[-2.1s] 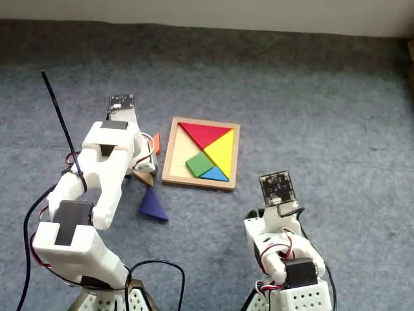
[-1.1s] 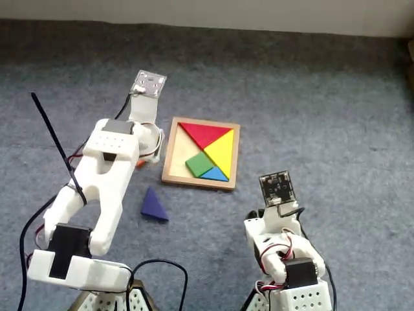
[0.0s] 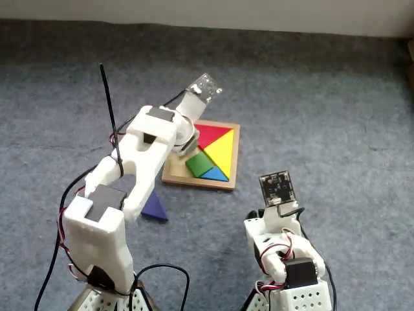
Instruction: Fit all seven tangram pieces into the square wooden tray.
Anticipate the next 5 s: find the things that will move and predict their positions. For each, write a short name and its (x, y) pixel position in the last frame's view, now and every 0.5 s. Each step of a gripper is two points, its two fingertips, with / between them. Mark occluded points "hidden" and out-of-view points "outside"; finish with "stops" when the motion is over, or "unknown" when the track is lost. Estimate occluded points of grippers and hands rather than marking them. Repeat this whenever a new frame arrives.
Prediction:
small tan triangle: (184, 150) (186, 148) (186, 147) (187, 147) (187, 146) (187, 146) (192, 148) (199, 150) hidden hidden (197, 150)
left gripper: (177, 146)/(190, 154) (175, 144)/(192, 154) (168, 140)/(185, 147) (161, 136)/(177, 141) (163, 140)/(178, 145) (167, 148)/(179, 153) (176, 155)/(186, 160) (186, 162)/(194, 167) (189, 171)/(198, 176) (184, 167)/(194, 172) (173, 158)/(183, 162)

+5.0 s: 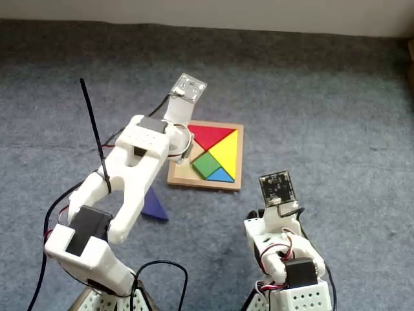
orange parallelogram: hidden hidden (148, 150) (148, 150) (148, 151) (147, 155) (149, 156) (171, 149) (180, 146) (180, 147) (182, 149)
left gripper: (173, 158)/(183, 162) (178, 161)/(188, 165) (188, 155)/(198, 159) (136, 143)/(151, 146) (137, 151)/(161, 156) (138, 150)/(158, 154) (141, 151)/(160, 155) (162, 146)/(180, 150) (171, 146)/(190, 150) (172, 148)/(190, 151) (171, 143)/(200, 143)

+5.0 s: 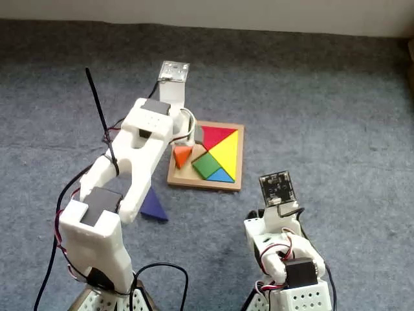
left gripper: (171, 143)/(200, 143) (174, 146)/(196, 146) (176, 149)/(193, 150) (178, 149)/(191, 151) (182, 141)/(196, 143) (181, 140)/(195, 143) (164, 165)/(187, 168) (148, 189)/(178, 194) (141, 207)/(171, 213) (138, 216)/(167, 222) (138, 213)/(169, 218)

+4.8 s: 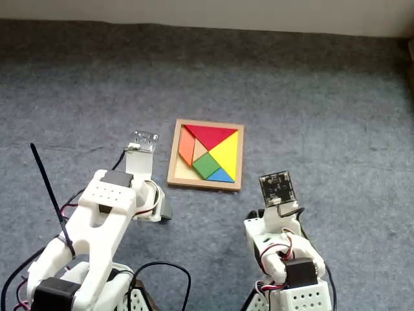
purple triangle: hidden (154, 207) (155, 207) (156, 206) (156, 205) (156, 205) (155, 205) (154, 205) (155, 205) (155, 205) (163, 198)
left gripper: (138, 214)/(168, 219) (138, 211)/(169, 217) (140, 207)/(166, 211) (141, 202)/(162, 206) (142, 200)/(167, 203) (138, 203)/(170, 208) (134, 203)/(164, 209) (134, 201)/(162, 207) (136, 201)/(164, 208) (139, 201)/(166, 208) (149, 194)/(174, 200)

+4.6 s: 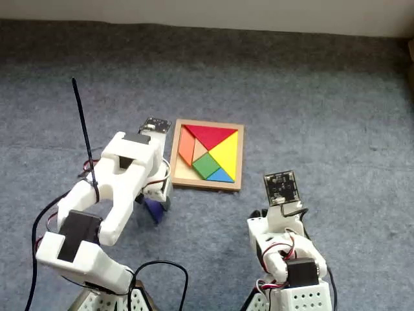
orange parallelogram: (187, 146) (187, 146) (187, 146) (187, 146) (187, 146) (187, 146) (187, 146) (187, 146) (187, 146) (187, 145) (190, 137)
purple triangle: (155, 205) (165, 196) (175, 187) (183, 181) (189, 179) (194, 178) (193, 178) (190, 178) (189, 179) (189, 179) (187, 174)
left gripper: (139, 201)/(166, 208) (152, 193)/(176, 198) (164, 185)/(187, 189) (169, 180)/(193, 182) (163, 178)/(195, 179) (160, 176)/(198, 176) (169, 170)/(204, 173) (160, 162)/(196, 166) (154, 167)/(190, 170) (159, 182)/(194, 186) (157, 183)/(193, 188)

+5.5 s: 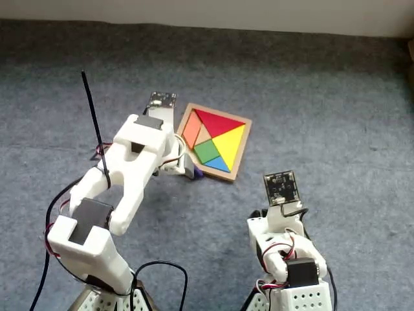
purple triangle: (187, 165) (186, 161) (186, 161) (187, 155) (186, 152) stops
left gripper: (156, 174)/(191, 178) (153, 159)/(190, 160) (149, 164)/(184, 167) (153, 160)/(186, 161) (152, 159)/(185, 161) (149, 156)/(172, 158) (135, 175)/(149, 176) (132, 185)/(143, 187) (131, 199)/(143, 203) (122, 209)/(133, 211) (113, 213)/(125, 213)

